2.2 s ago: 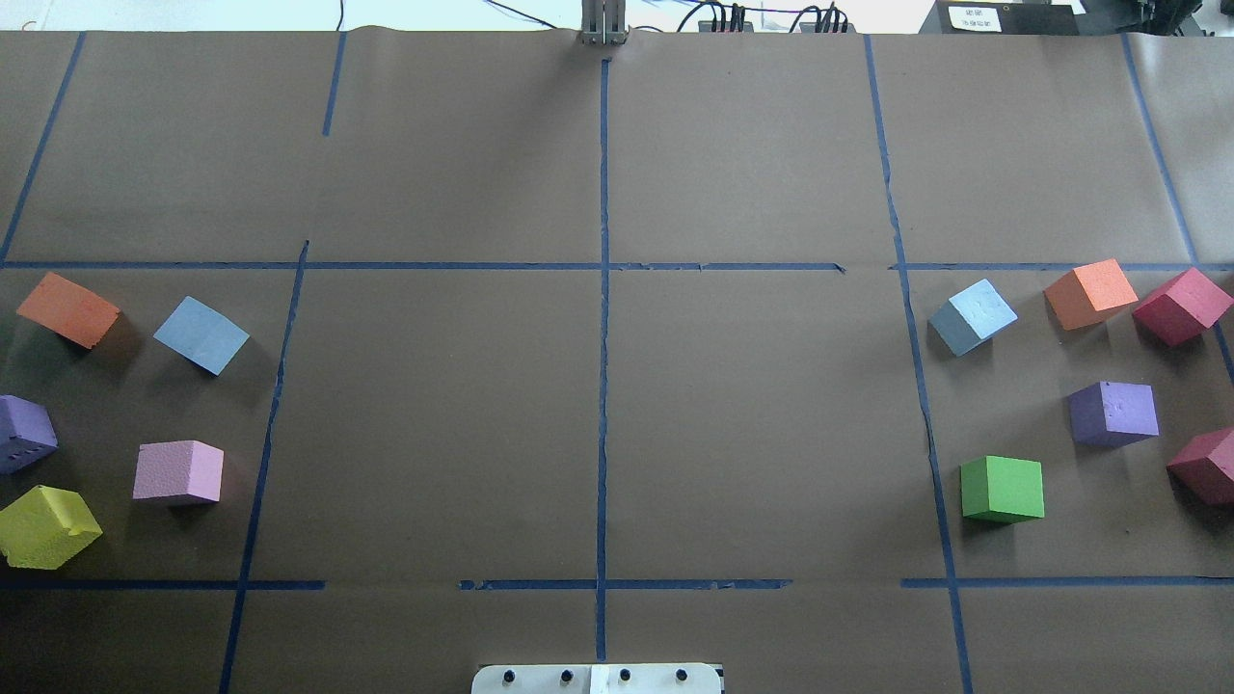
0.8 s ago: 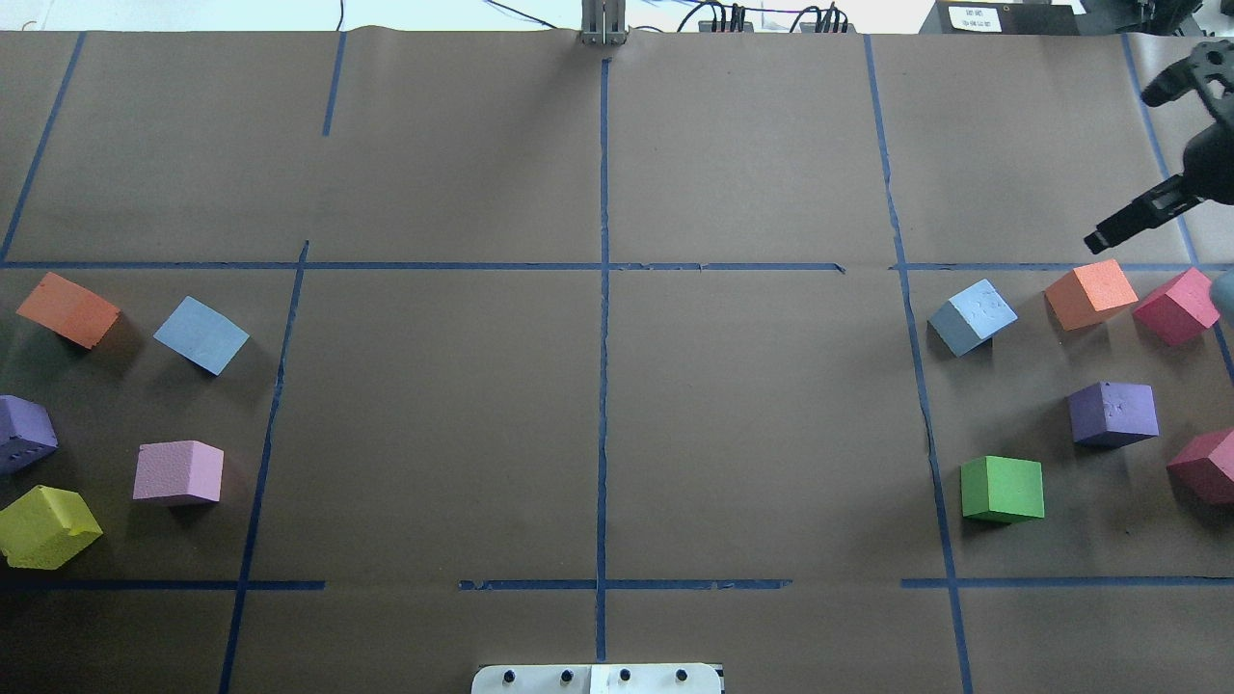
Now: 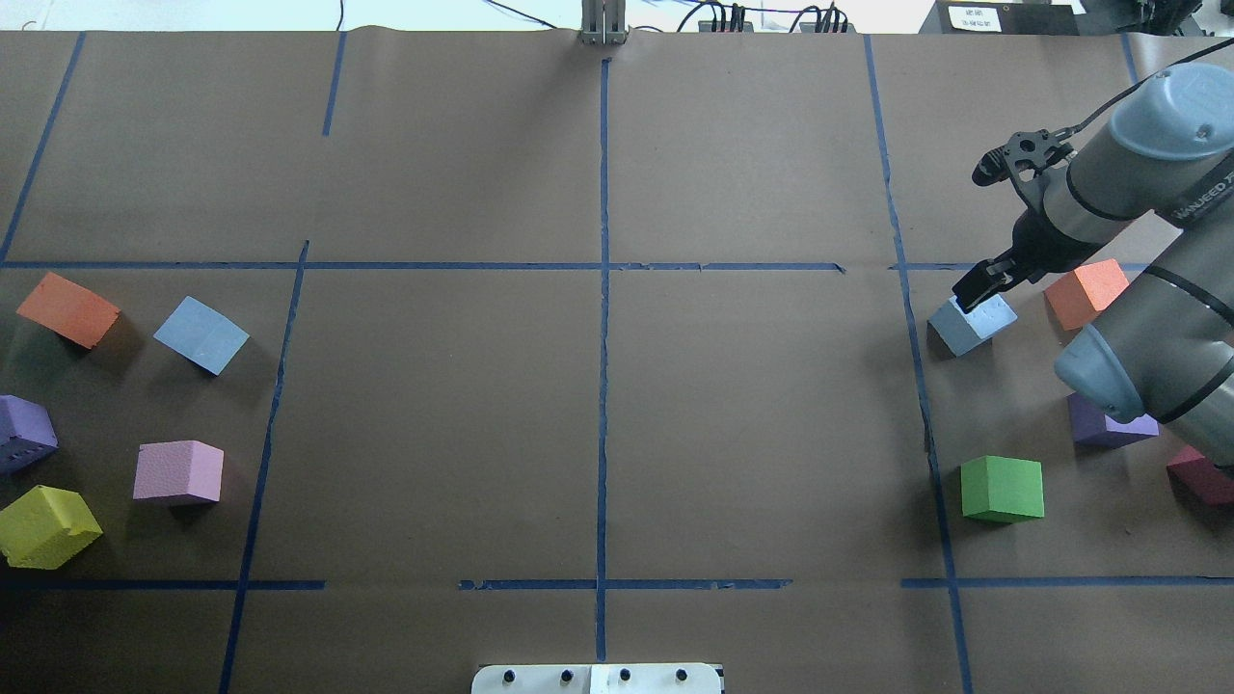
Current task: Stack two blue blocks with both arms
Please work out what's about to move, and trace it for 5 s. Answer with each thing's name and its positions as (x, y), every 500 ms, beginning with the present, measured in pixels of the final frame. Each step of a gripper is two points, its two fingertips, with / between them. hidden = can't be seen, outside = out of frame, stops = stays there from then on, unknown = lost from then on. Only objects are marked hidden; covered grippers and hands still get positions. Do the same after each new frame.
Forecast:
light blue block: (974, 318) (973, 318) (967, 317) (868, 304) (768, 291) (646, 299) (597, 321) stops
robot's right gripper: (964, 303)/(1025, 275) (956, 334)/(1014, 306) (946, 334)/(987, 313) (940, 324)/(974, 307) (793, 294)/(835, 285) (615, 298)/(658, 298) (574, 322)/(617, 324) (555, 310)/(625, 313) (591, 237)/(668, 242) (829, 160)/(906, 151) (1154, 192)/(1218, 164)

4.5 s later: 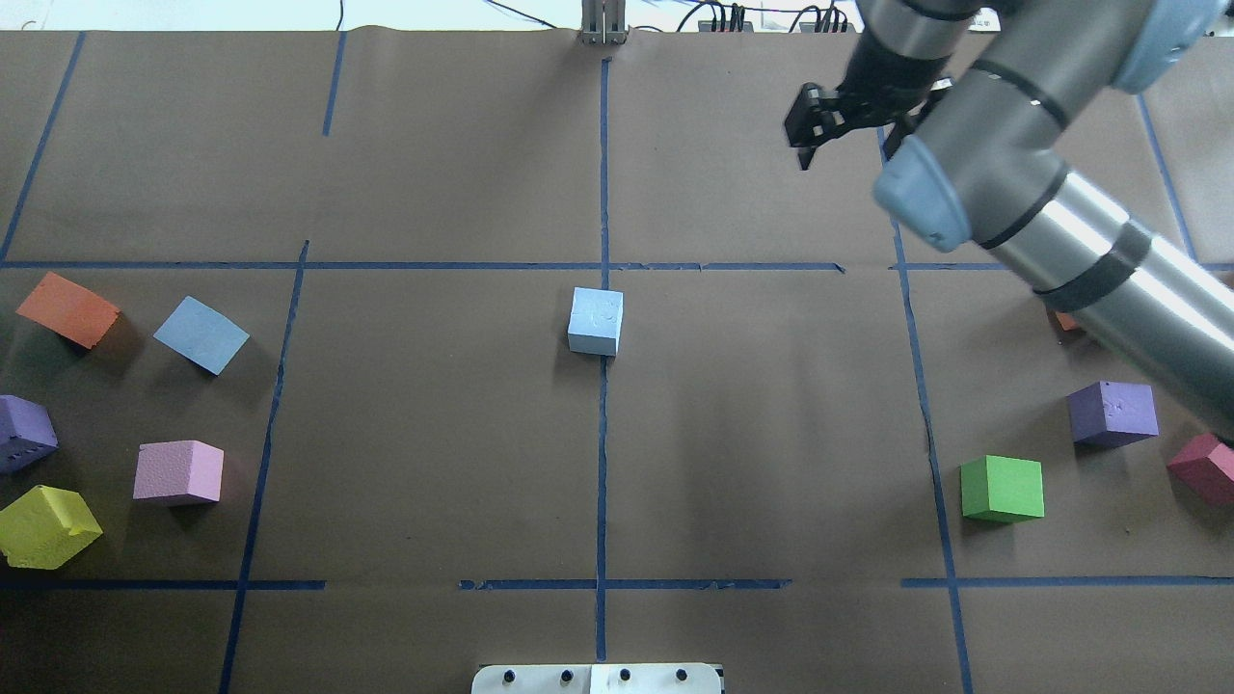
light blue block: (201, 335) (201, 335) (201, 335) (201, 335) (201, 335) (201, 335) (203, 336) (209, 337) (253, 308) (399, 269) (516, 265)
robot's left gripper: outside outside outside (87, 276)/(152, 298) (146, 297)/(202, 321) (168, 316)/(225, 337) (181, 332)/(233, 352) (188, 339)/(233, 356) (228, 318)/(262, 329) (378, 265)/(417, 269) (535, 276)/(577, 280)
robot's right gripper: (810, 164)/(888, 156) (1135, 186)/(1200, 158) outside outside stops

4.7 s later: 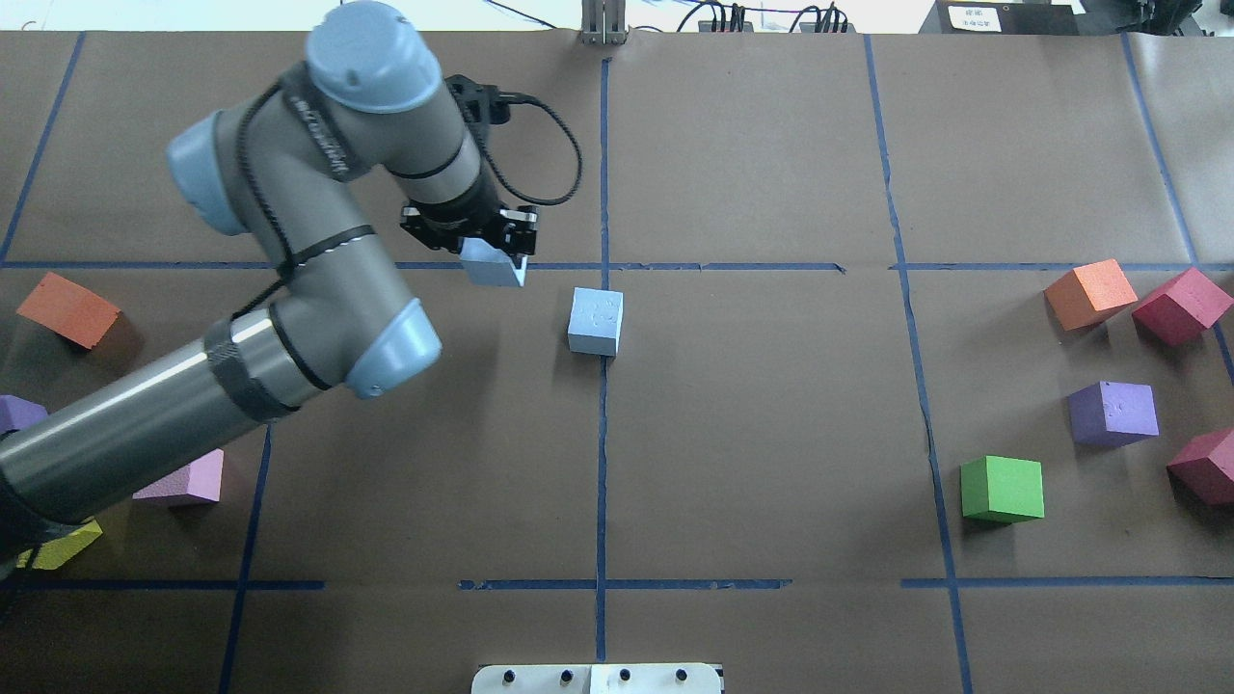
light blue block: (494, 254) (538, 275) (582, 296) (592, 301) stops
robot's left gripper: (470, 260)/(512, 263) (560, 296)/(602, 300) (571, 307)/(614, 312) (558, 302)/(631, 310) (505, 262)/(580, 268) (286, 222)/(357, 241) outside/(11, 268) outside outside outside outside

